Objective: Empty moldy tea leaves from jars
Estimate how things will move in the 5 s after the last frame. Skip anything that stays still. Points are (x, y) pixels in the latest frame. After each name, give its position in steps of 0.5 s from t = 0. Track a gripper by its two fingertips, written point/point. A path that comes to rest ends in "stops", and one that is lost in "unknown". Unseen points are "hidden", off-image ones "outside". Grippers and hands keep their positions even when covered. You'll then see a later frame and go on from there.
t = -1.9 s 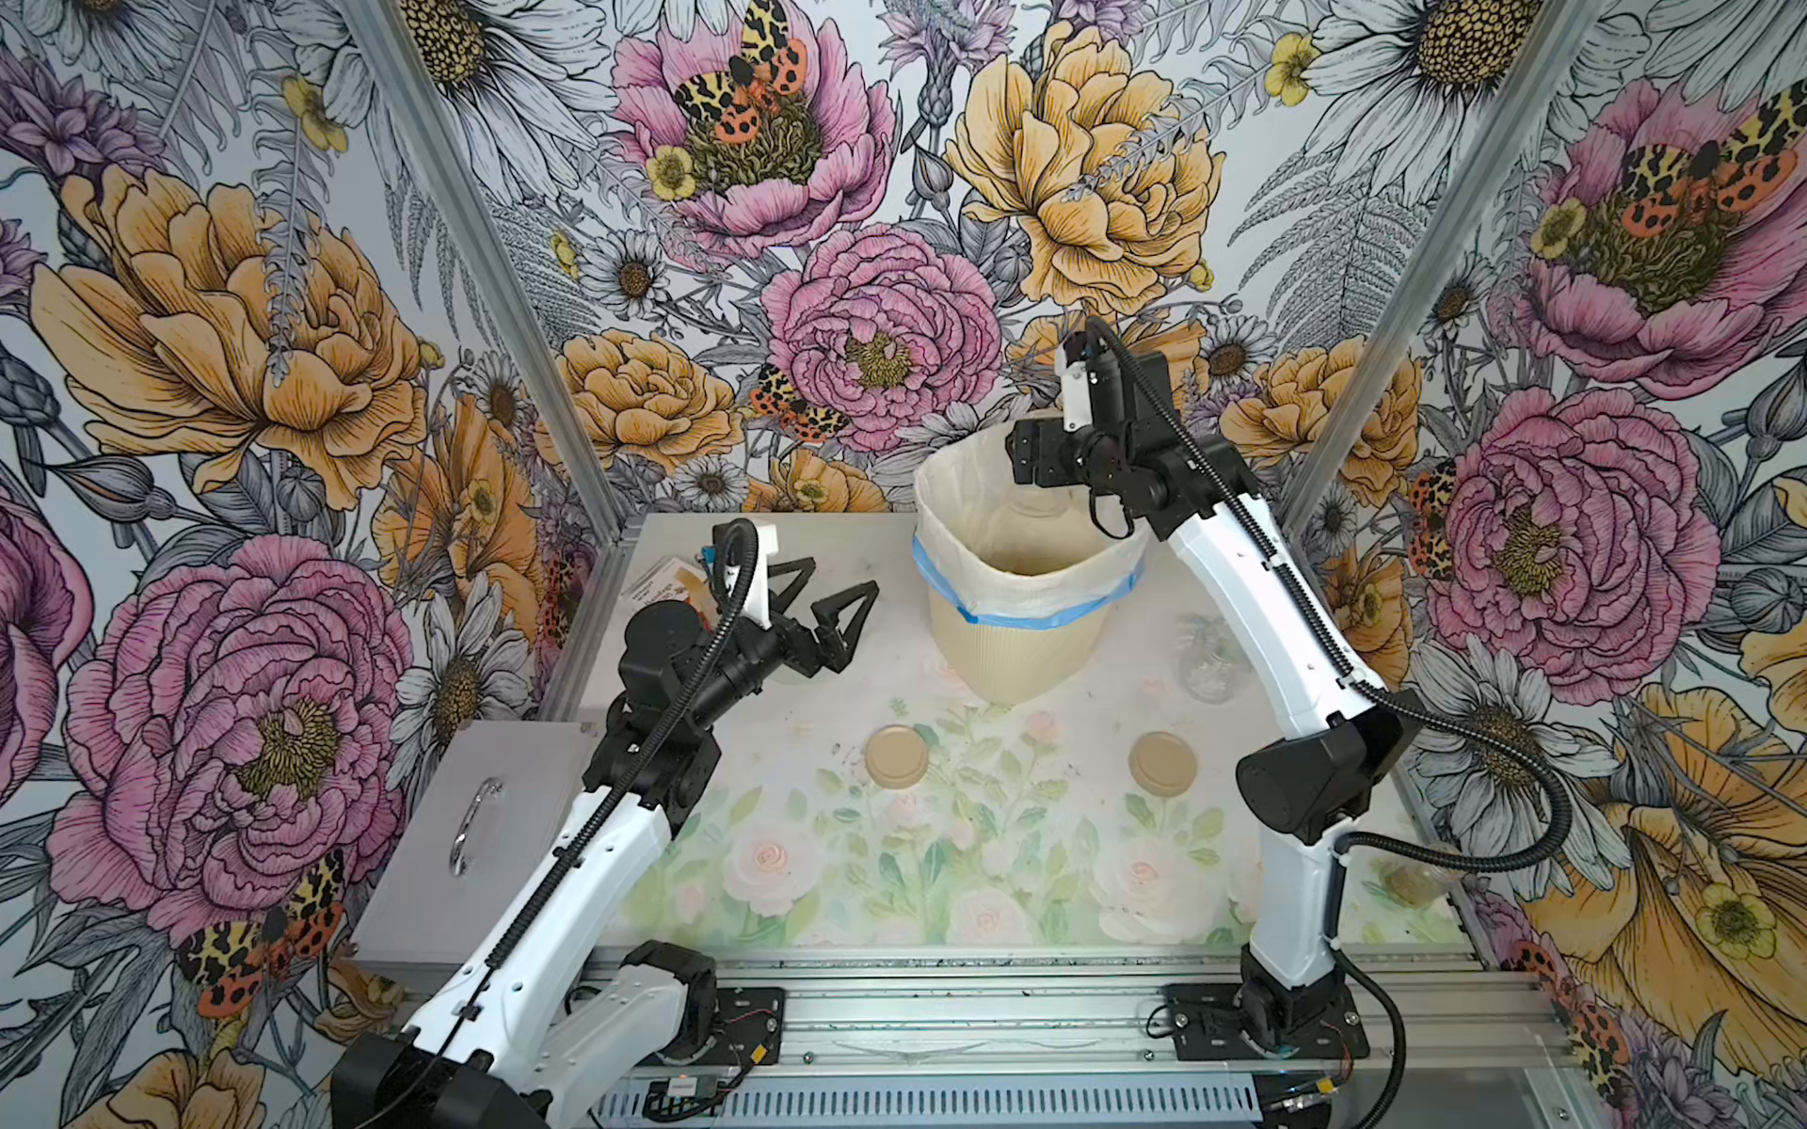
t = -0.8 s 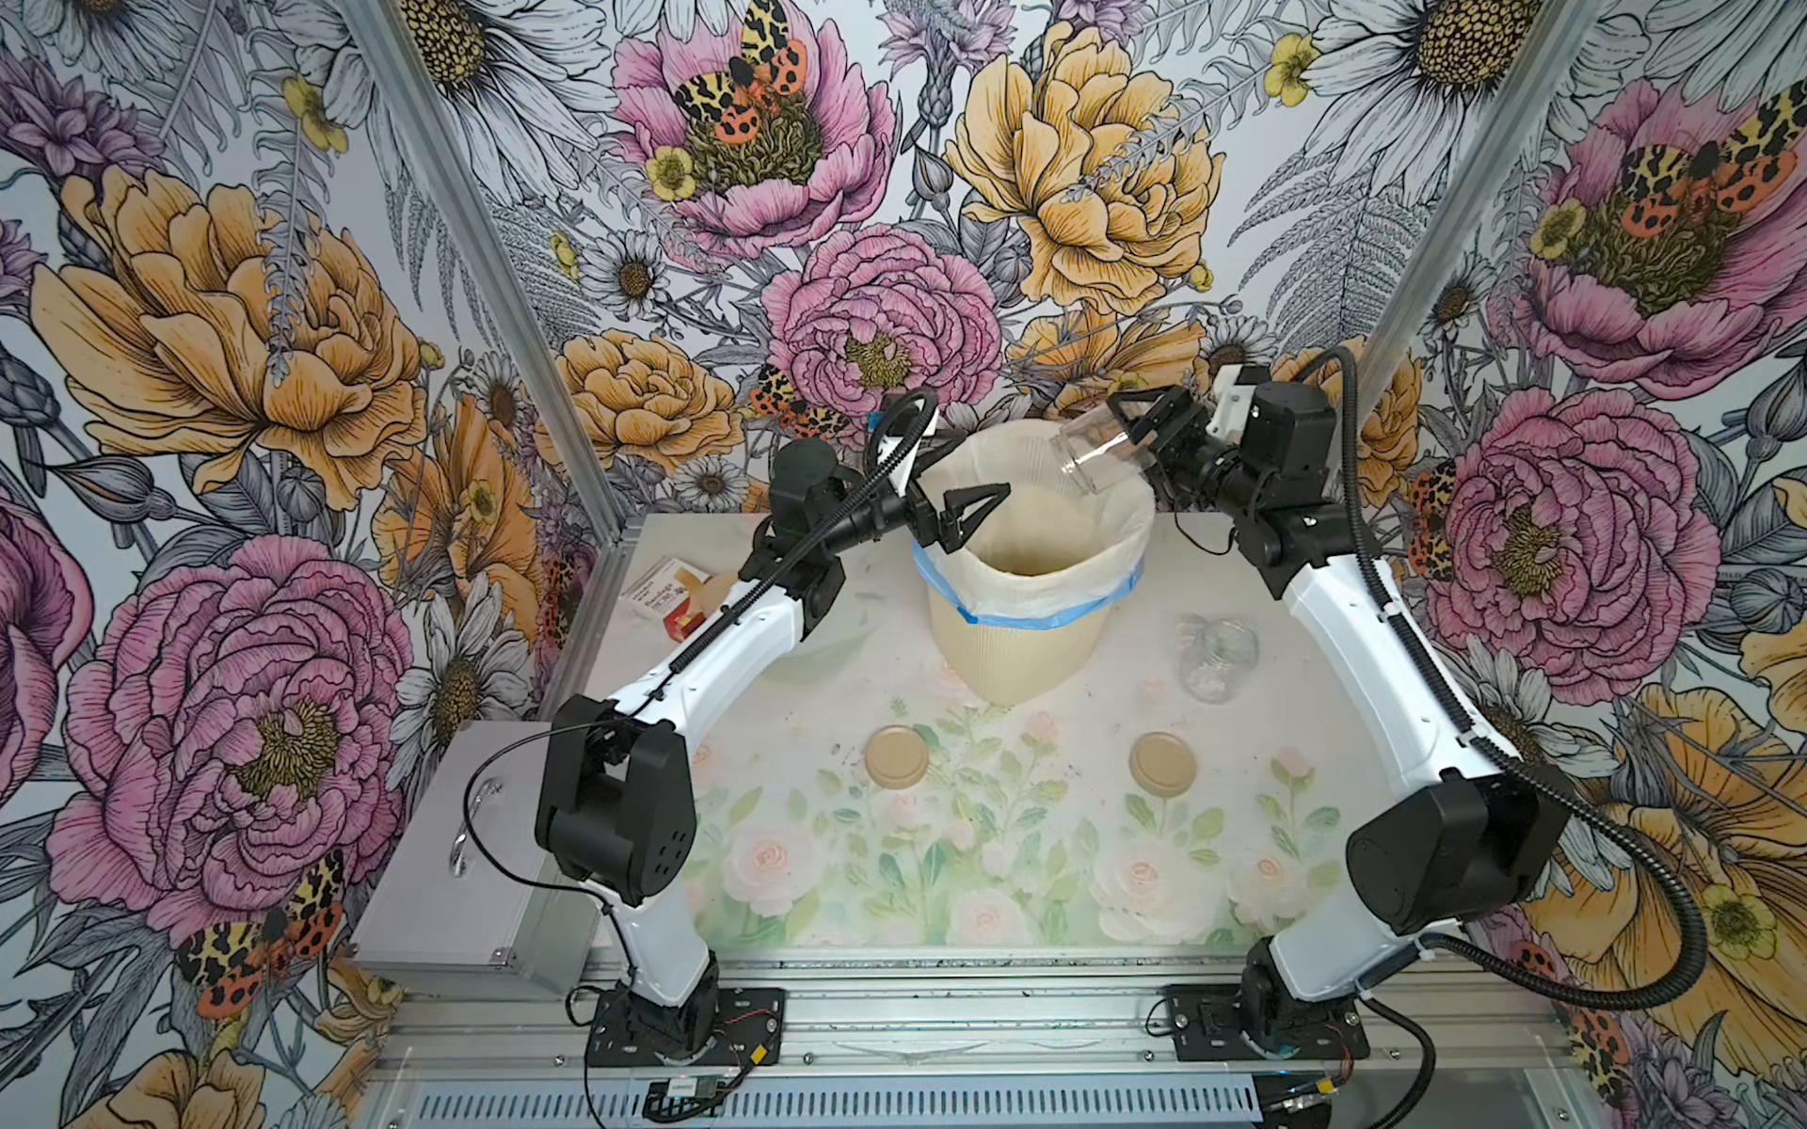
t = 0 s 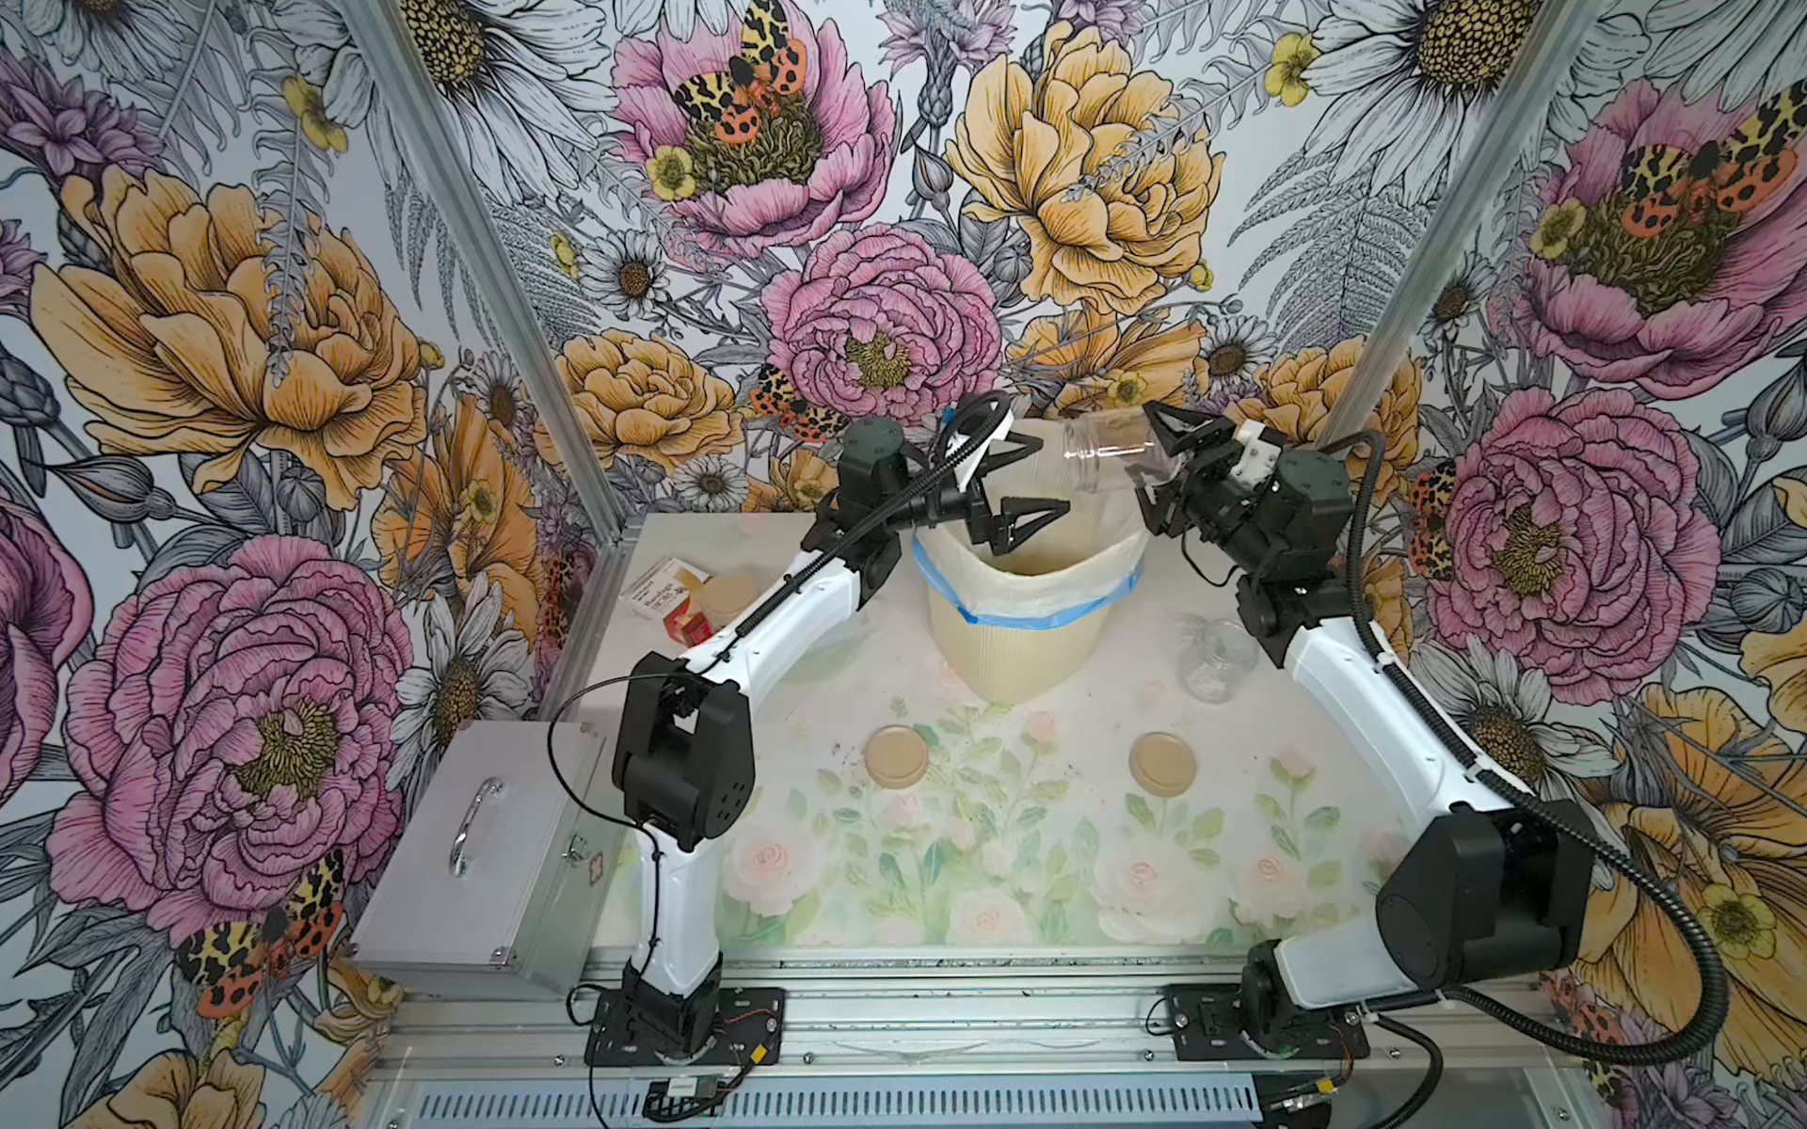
empty clear glass jar: (1112, 446) (1110, 446) (1110, 447) (1112, 449) (1112, 449) (1112, 449) (1108, 447) (1087, 435) (1011, 421) (875, 435) (842, 528)
robot's left gripper: (1042, 444)/(1067, 505) (1059, 435)/(1085, 497) (1087, 429)/(1112, 493) (1105, 434)/(1132, 498) (1108, 425)/(1136, 491) (1114, 429)/(1138, 485) (1113, 429)/(1138, 486) (1080, 411)/(1111, 463) (993, 403)/(1030, 448) (853, 418)/(901, 461) (798, 535)/(848, 567)
robot's right gripper: (1147, 406)/(1132, 462) (1148, 408)/(1130, 466) (1145, 414)/(1128, 471) (1149, 413)/(1131, 471) (1149, 413)/(1131, 471) (1144, 414)/(1126, 472) (1145, 416)/(1127, 477) (1139, 419)/(1122, 487) (1126, 438)/(1124, 501) (1109, 434)/(1117, 495) (1075, 417)/(1095, 469)

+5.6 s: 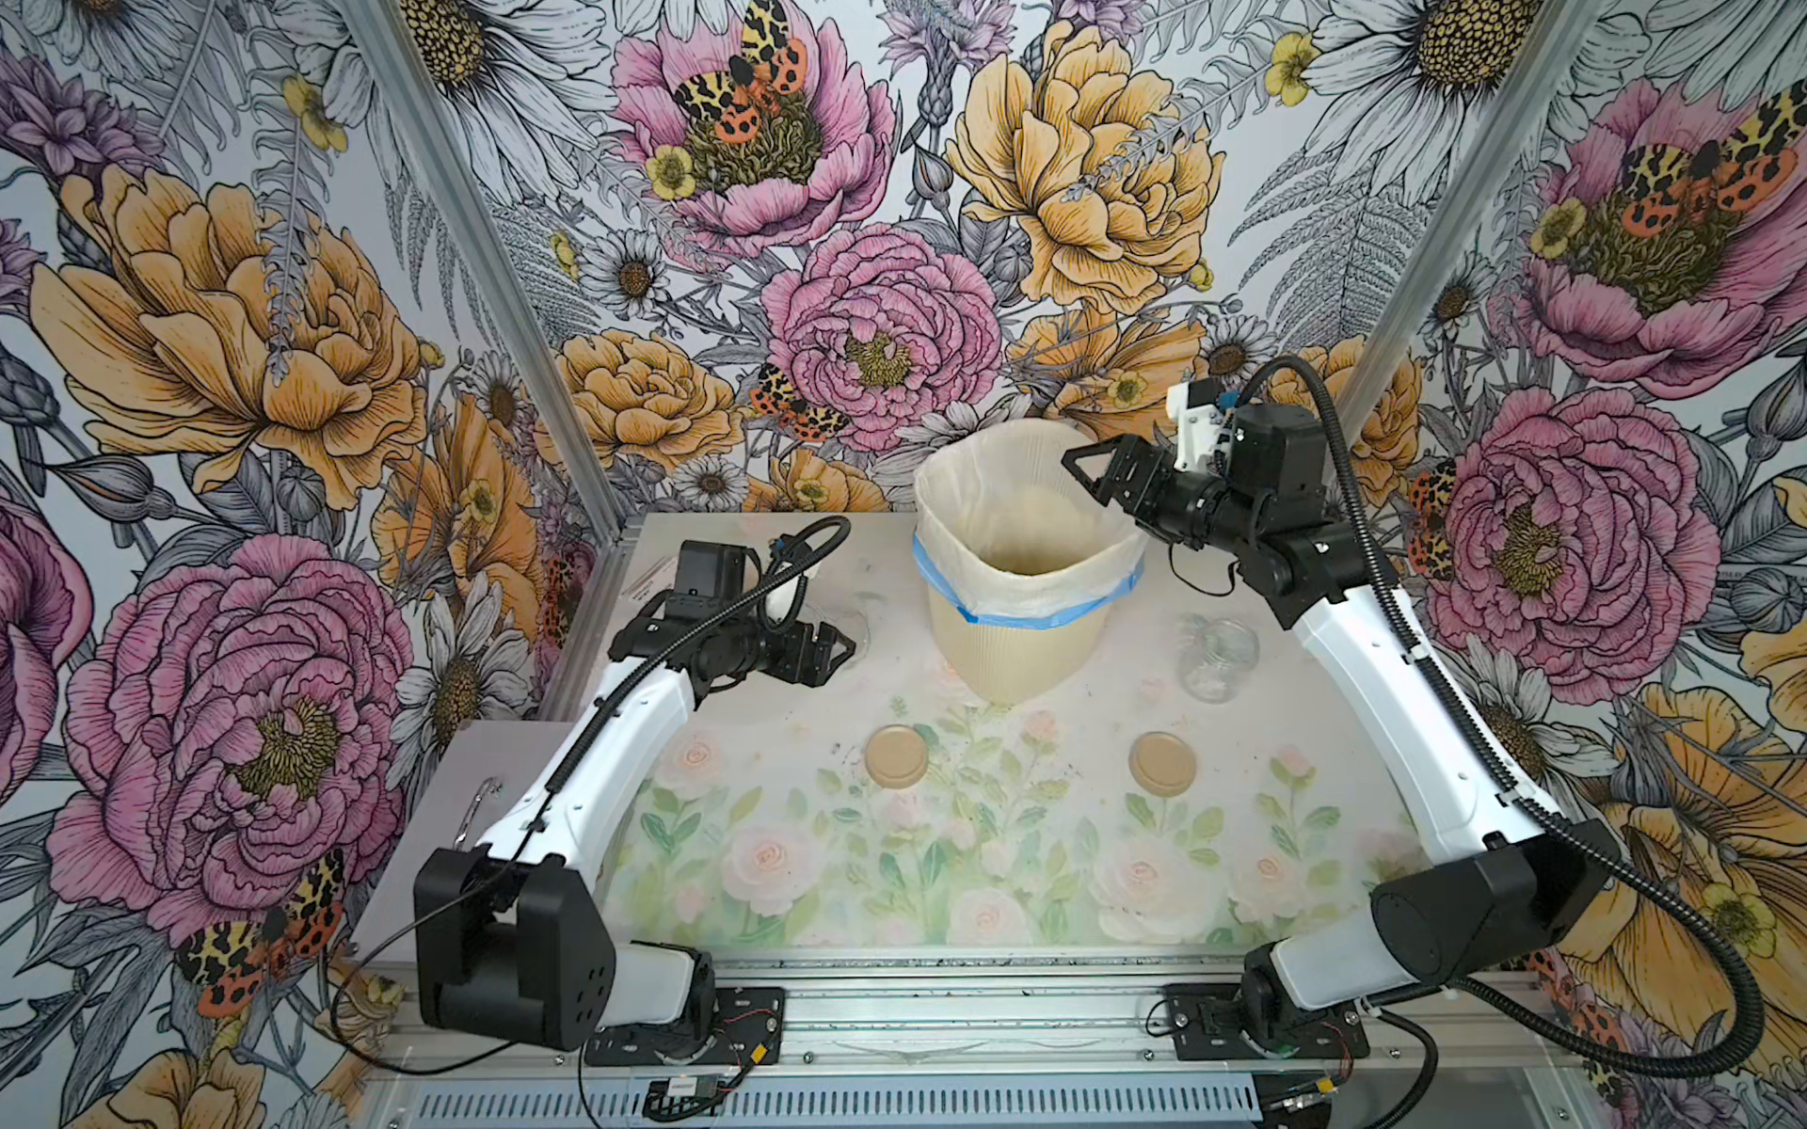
empty clear glass jar: (802, 641) (832, 634) (850, 644) stops
robot's left gripper: (798, 631)/(850, 649) (810, 625)/(862, 642) (828, 654)/(878, 674) (826, 640)/(875, 662) (829, 649)/(876, 671) (827, 638)/(881, 664) (813, 612)/(873, 633) (716, 629)/(787, 623) (698, 628)/(767, 612) (704, 619)/(768, 603) (708, 618)/(771, 604)
robot's right gripper: (1065, 457)/(1111, 488) (1099, 511)/(1163, 518) (1102, 554)/(1170, 556) stops

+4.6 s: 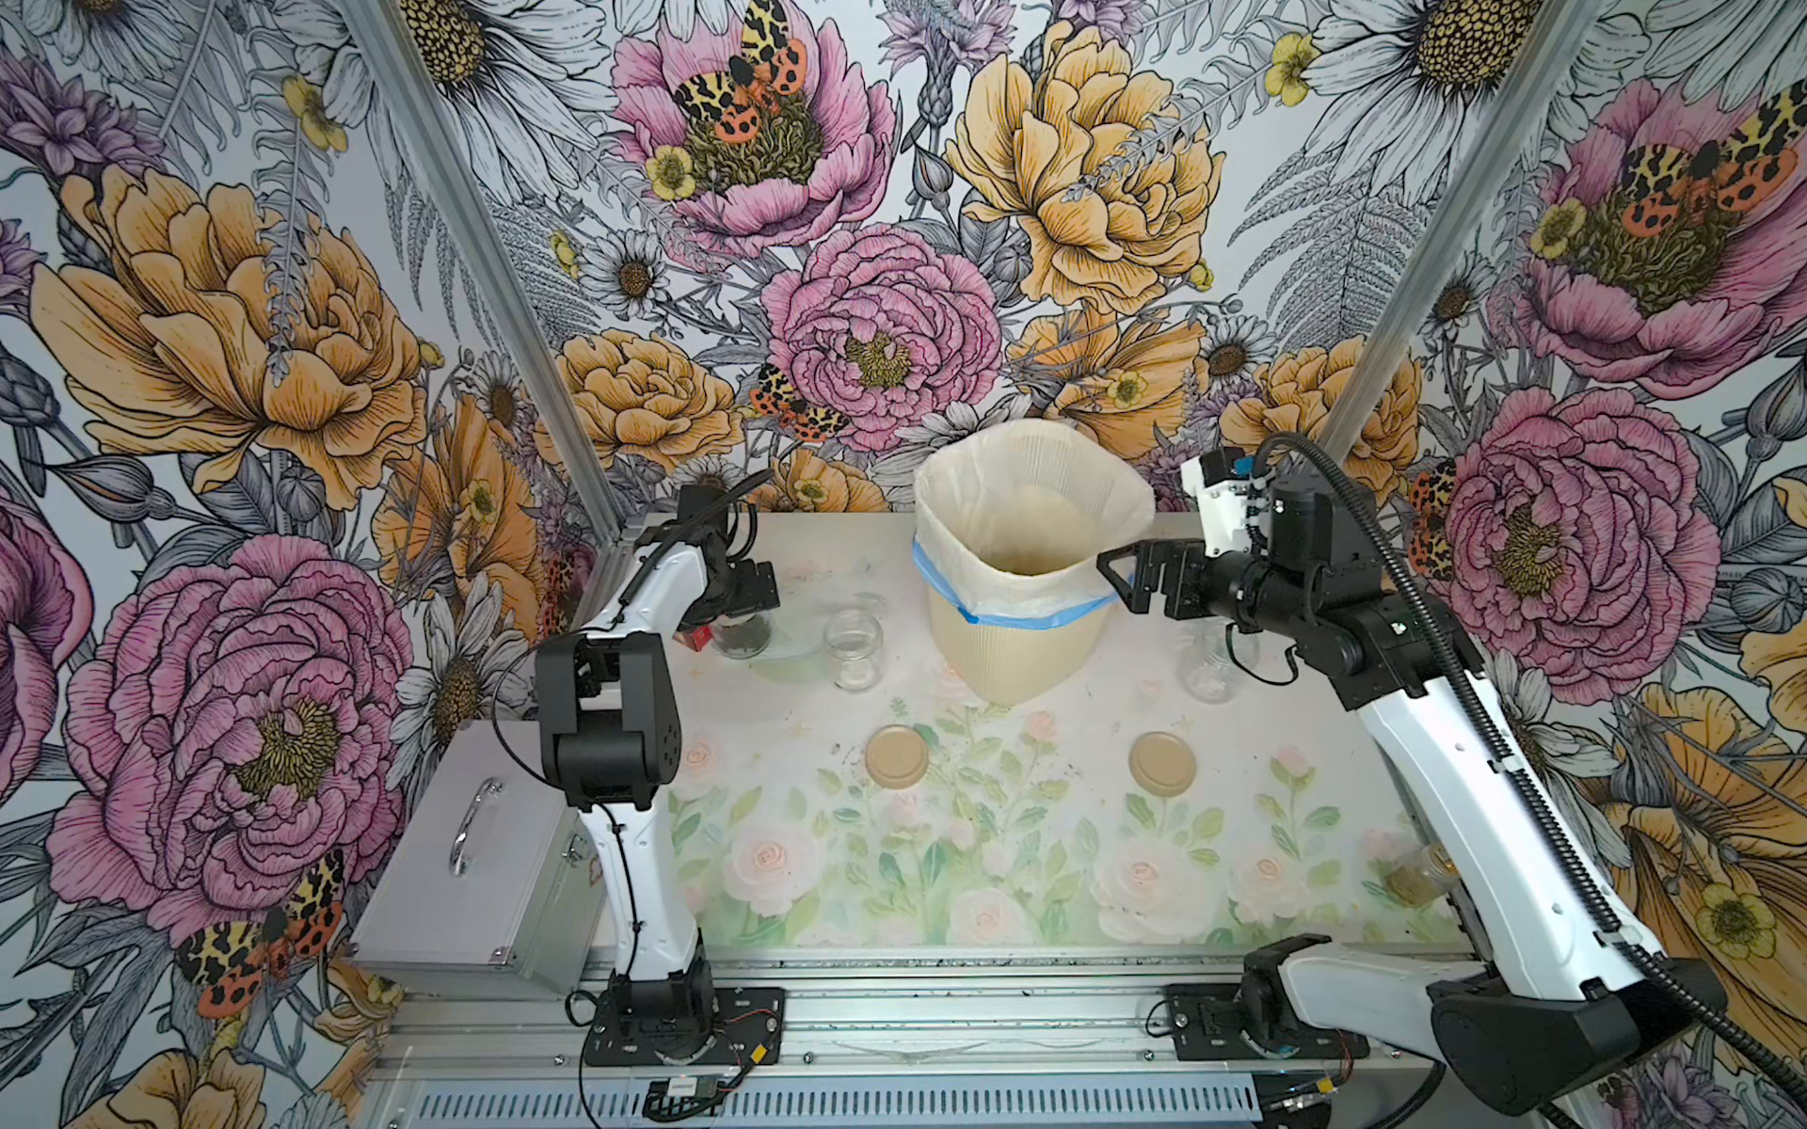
glass jar with tea leaves: (737, 615) (740, 615) (741, 615) (746, 616) (756, 609) (762, 569) (827, 504) (921, 455) (1020, 465) (1054, 465) (1073, 477)
tan round jar lid: hidden hidden hidden hidden hidden hidden hidden (875, 433) (981, 441) (1015, 440) (1036, 454)
robot's left gripper: (705, 618)/(769, 602) (709, 617)/(771, 604) (711, 619)/(771, 607) (714, 618)/(770, 608) (724, 611)/(782, 603) (727, 571)/(788, 561) (750, 506)/(806, 501) (897, 436)/(945, 443) (1005, 463)/(1046, 459) (1030, 451)/(1069, 445) (1045, 475)/(1084, 467)
robot's right gripper: (1099, 561)/(1167, 557) (1100, 561)/(1168, 557) (1099, 564)/(1167, 561) (1099, 564)/(1167, 561) (1100, 563)/(1168, 562) (1094, 558)/(1162, 554) (1050, 555)/(1117, 520) (1058, 536)/(1127, 476) (1069, 533)/(1142, 462) (1063, 536)/(1126, 458) (1058, 511)/(1115, 433)

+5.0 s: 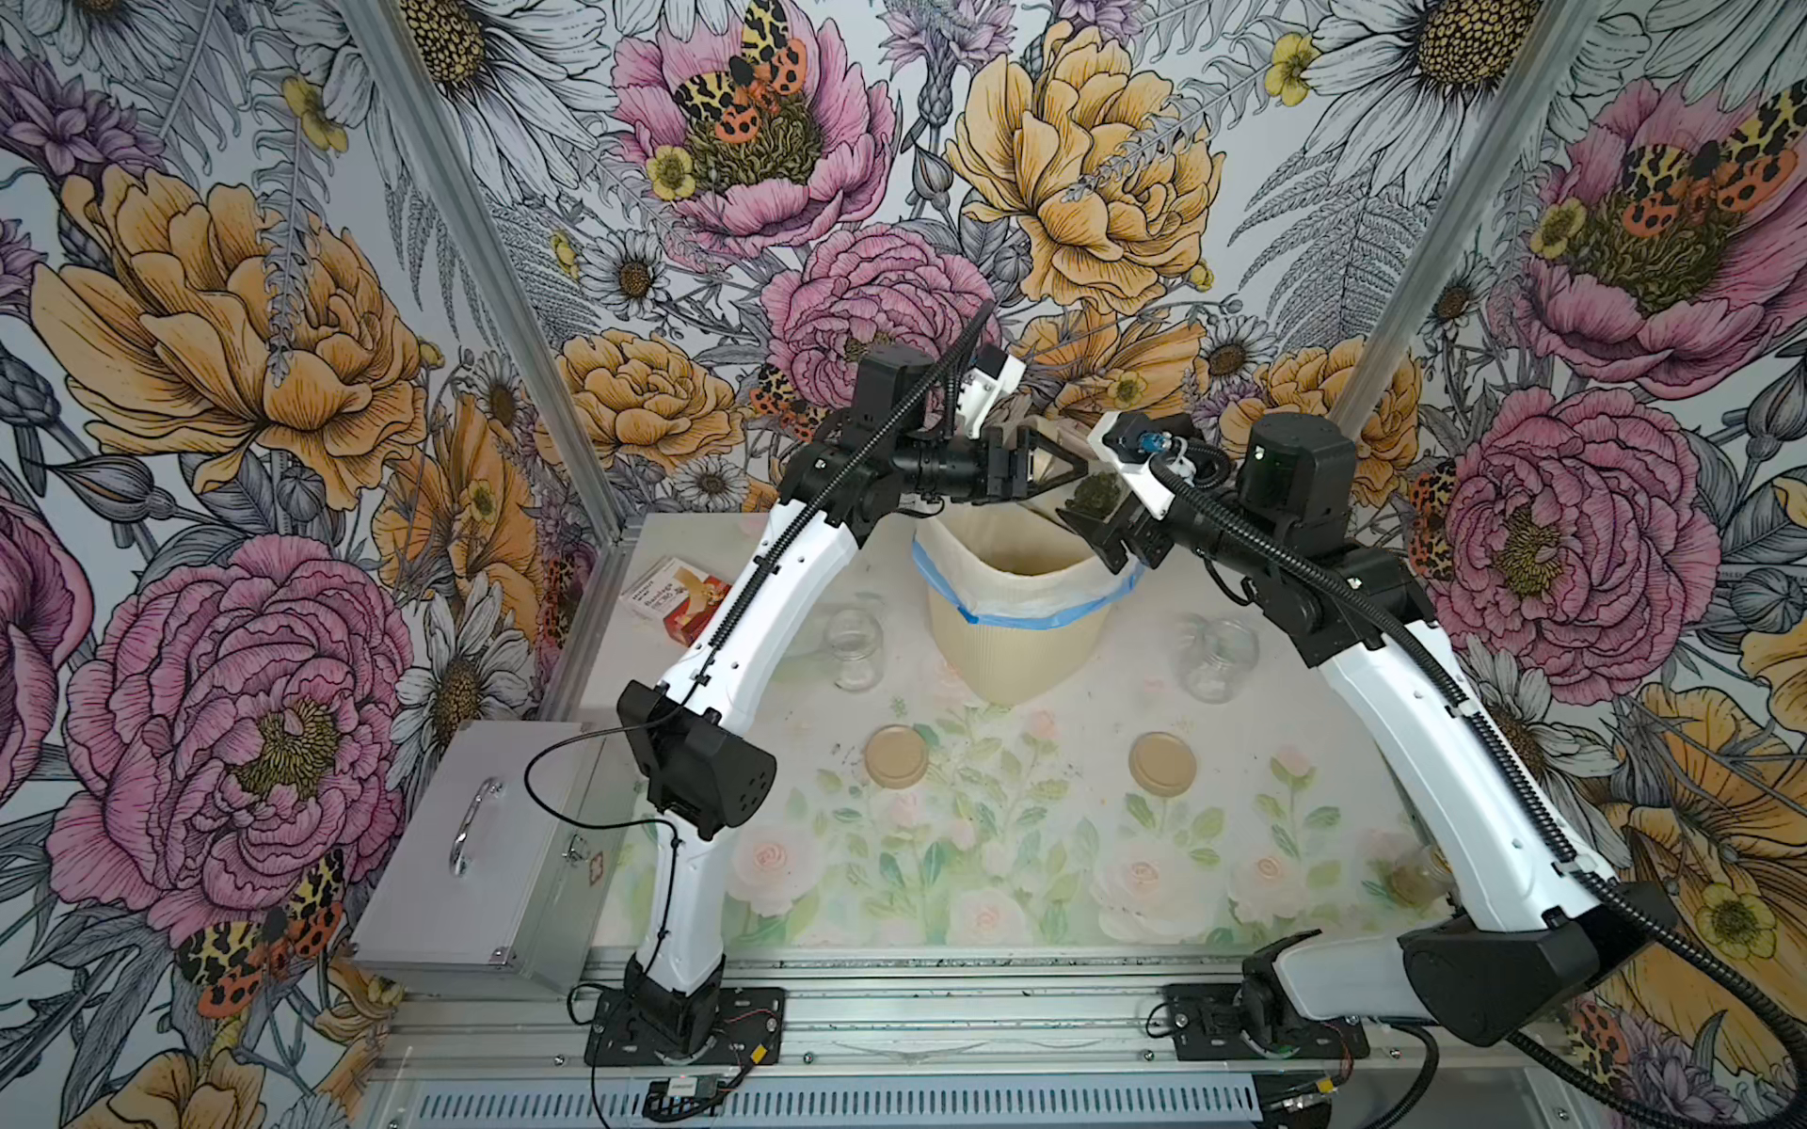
glass jar with tea leaves: (1073, 477) (1067, 508) (1063, 534) (1066, 552) (1073, 565) stops
tan round jar lid: (1036, 454) (1032, 484) (1029, 508) (1034, 525) (1042, 537) stops
robot's left gripper: (1045, 475)/(1084, 467) (1044, 506)/(1082, 499) (1040, 522)/(1072, 523) (1045, 548)/(1076, 548) (1051, 569)/(1085, 571) (1053, 575)/(1087, 578) (1050, 581)/(1087, 584) (1040, 577)/(1075, 580) (1023, 559)/(1053, 578) stops
robot's right gripper: (1058, 511)/(1115, 433) (1046, 554)/(1088, 482) (1037, 581)/(1068, 514) (1044, 605)/(1078, 536) (1043, 621)/(1078, 551) (1042, 624)/(1071, 563) (1040, 631)/(1069, 571) stops

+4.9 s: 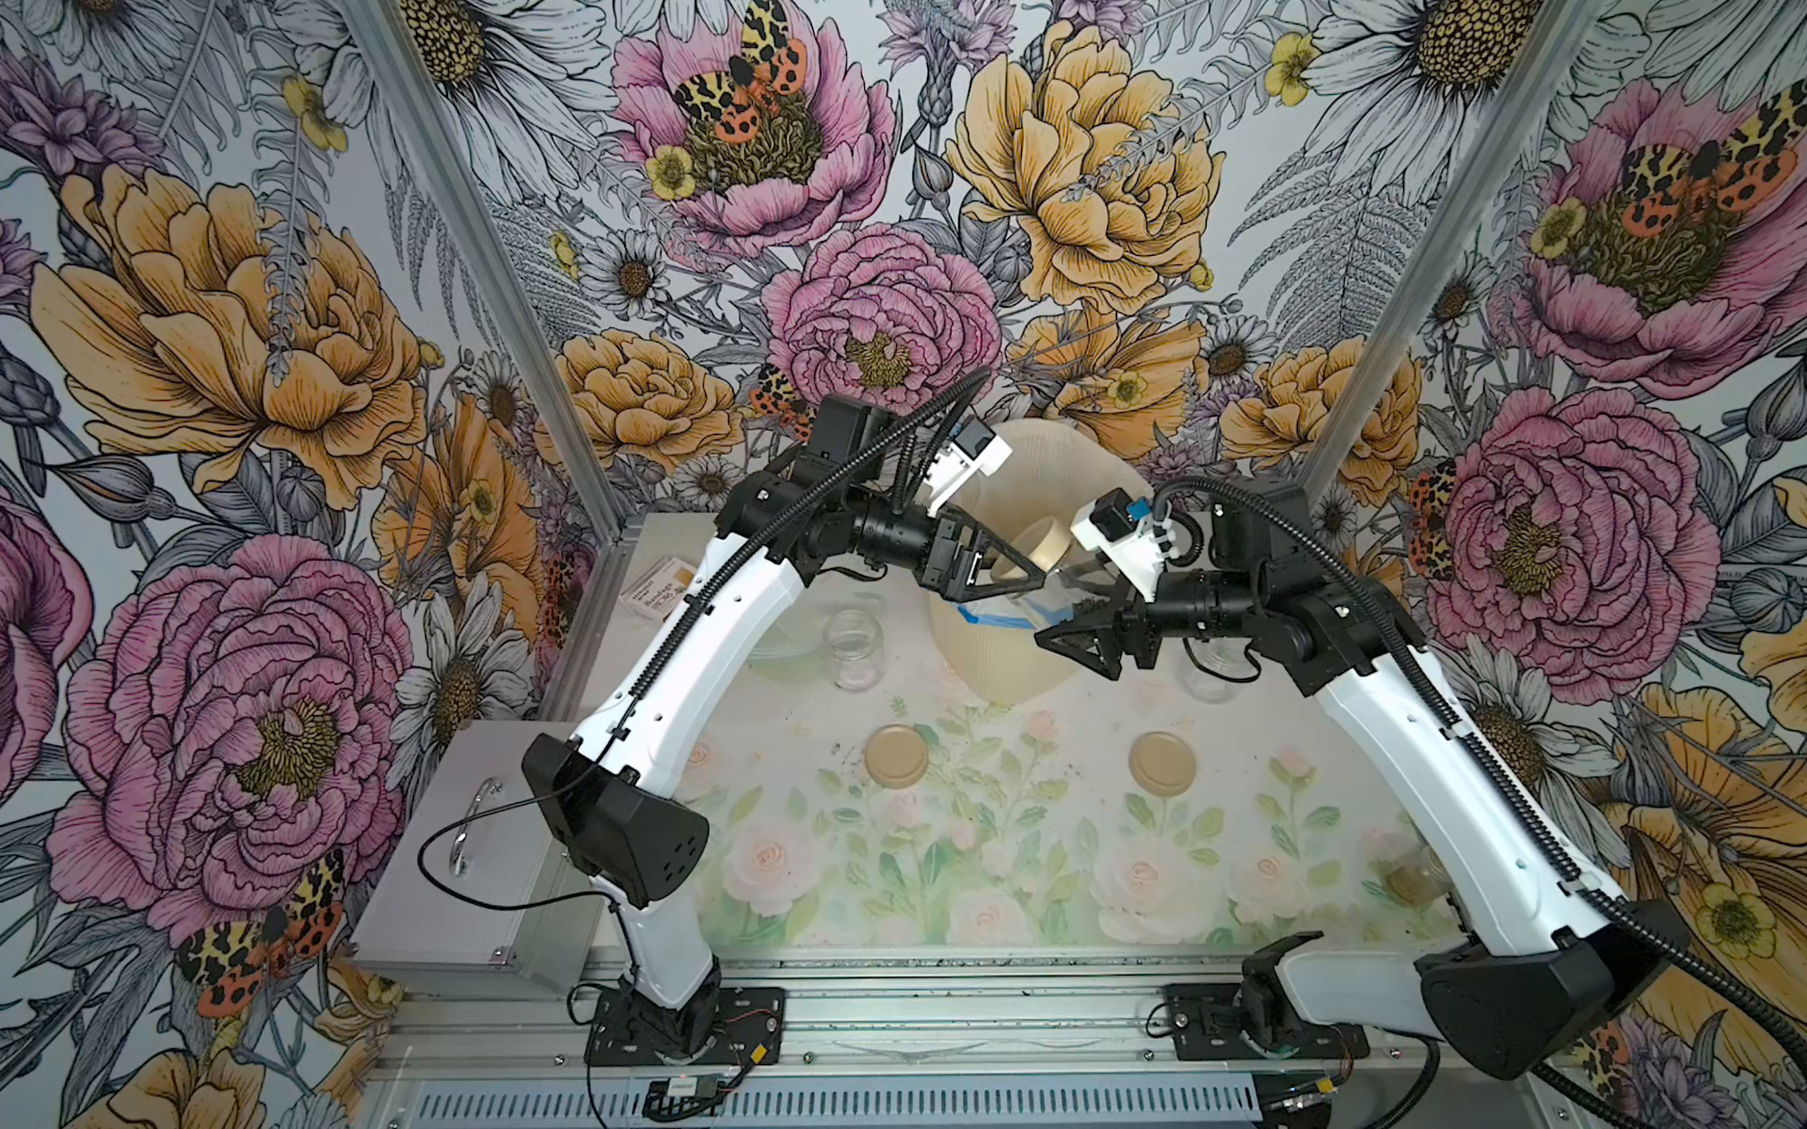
glass jar with tea leaves: (1076, 576) (1076, 576) (1079, 573) (1076, 573) (1072, 568) (1070, 564) (1070, 561) (1070, 541) (1070, 531) stops
tan round jar lid: (1045, 545) (1045, 545) (1045, 542) (1042, 542) (1037, 540) (1032, 539) (1028, 536) (1018, 522) (931, 502) (811, 635) (799, 725)
robot's left gripper: (1014, 559)/(1040, 580) (1019, 560)/(1043, 577) (1024, 560)/(1062, 569) (1023, 560)/(1067, 557) (1019, 562)/(1066, 544) (1015, 561)/(1062, 535) (1013, 563)/(1059, 530) (1006, 549)/(1051, 513) (934, 515)/(978, 476) (757, 669)/(813, 639) (787, 767)/(848, 755)
robot's right gripper: (1039, 635)/(1064, 580) (1041, 634)/(1067, 578) (1050, 631)/(1085, 570) (1054, 622)/(1093, 561) (1053, 613)/(1094, 551) (1055, 608)/(1096, 545) (1056, 603)/(1098, 539) (1056, 587)/(1102, 521) (1056, 578)/(1103, 513) (1055, 578)/(1102, 514) (1073, 568)/(1125, 507)

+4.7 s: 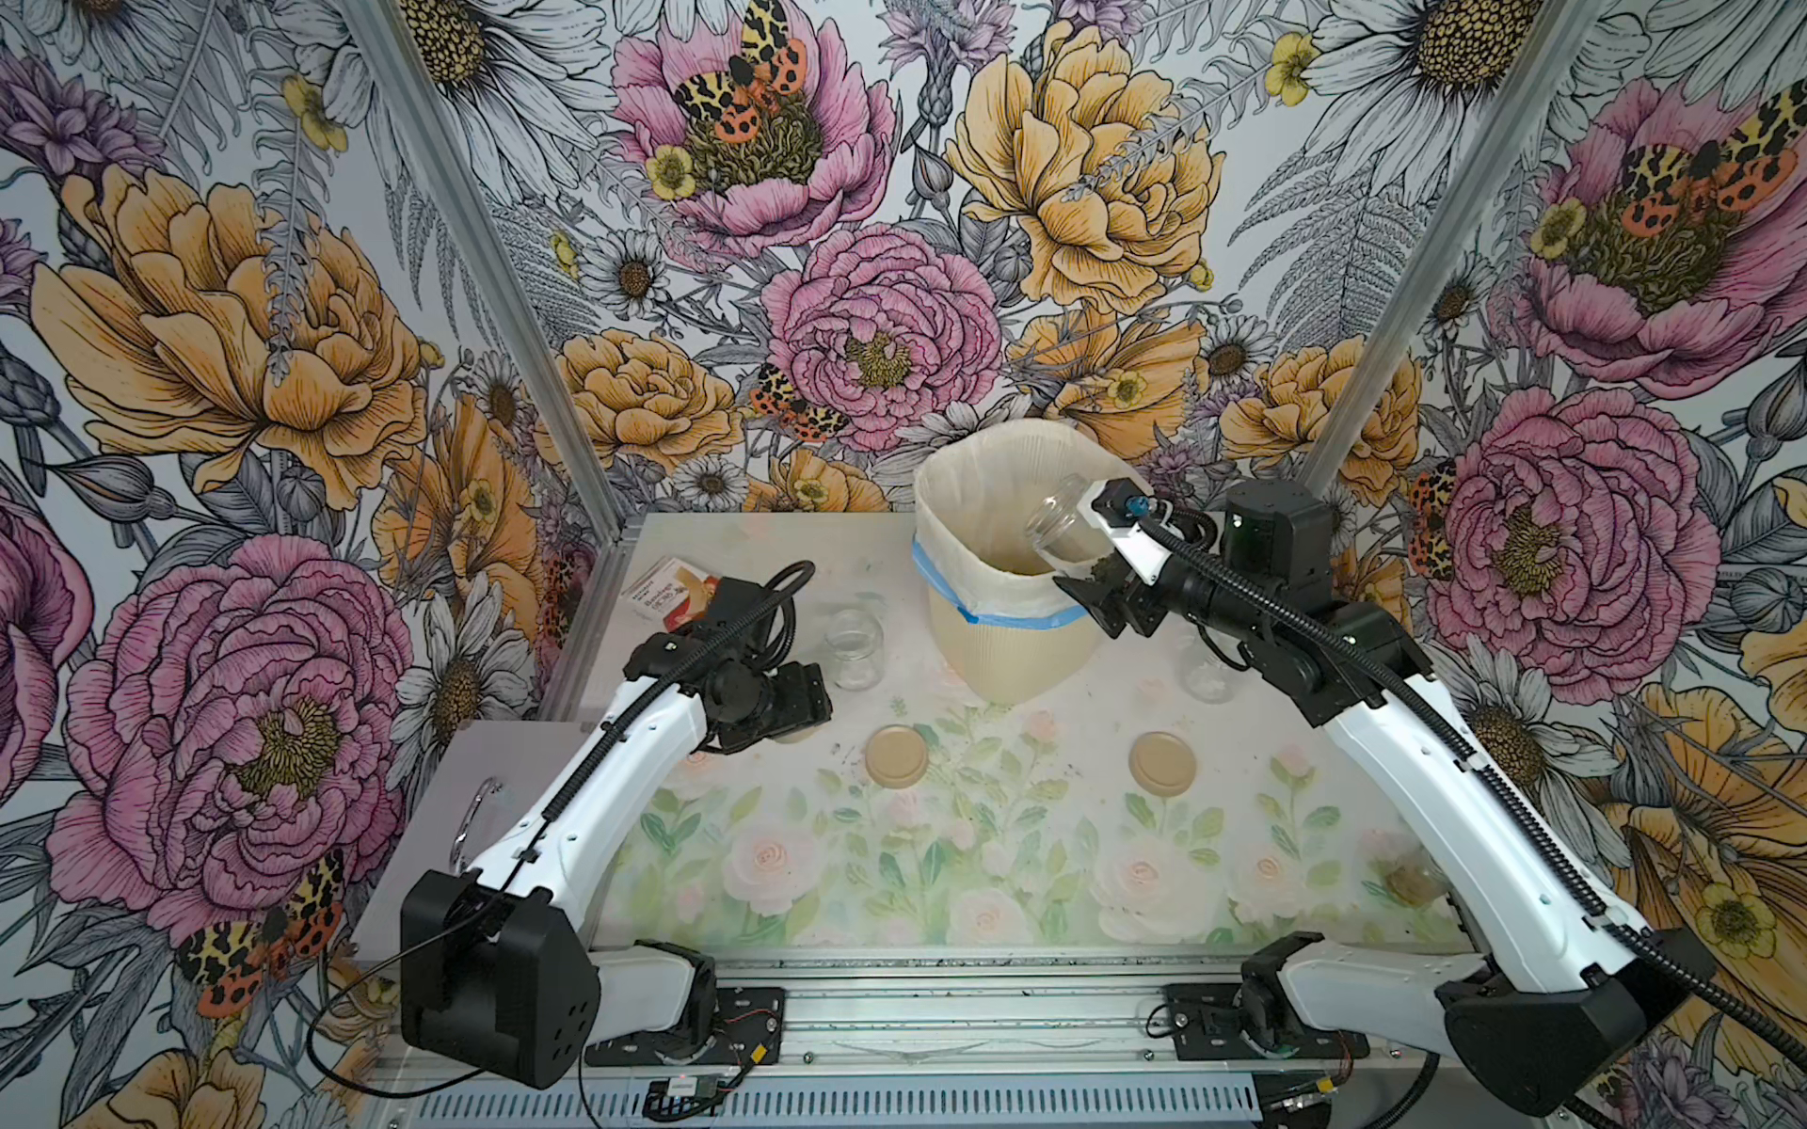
glass jar with tea leaves: (1073, 528) (1085, 522) (1094, 516) (1090, 490) (1093, 452) (1098, 449) (1097, 456) stops
tan round jar lid: (788, 711) (807, 735) (822, 754) stops
robot's left gripper: (766, 730)/(827, 710) (792, 771)/(851, 760) (784, 764)/(854, 753) (795, 503)/(866, 489) (970, 465)/(1016, 450) (1059, 468)/(1100, 452) (1078, 468)/(1115, 456) (1077, 469)/(1114, 455) (1073, 460)/(1107, 422) (1075, 467)/(1101, 412) (1080, 476)/(1105, 418)
robot's right gripper: (1059, 575)/(1107, 512) (1077, 566)/(1130, 506) (1080, 565)/(1134, 506) (1058, 564)/(1108, 514) (1053, 488)/(1109, 455) (1050, 490)/(1105, 463) (1039, 506)/(1086, 476) (1043, 506)/(1090, 478) (1053, 496)/(1112, 461) stops

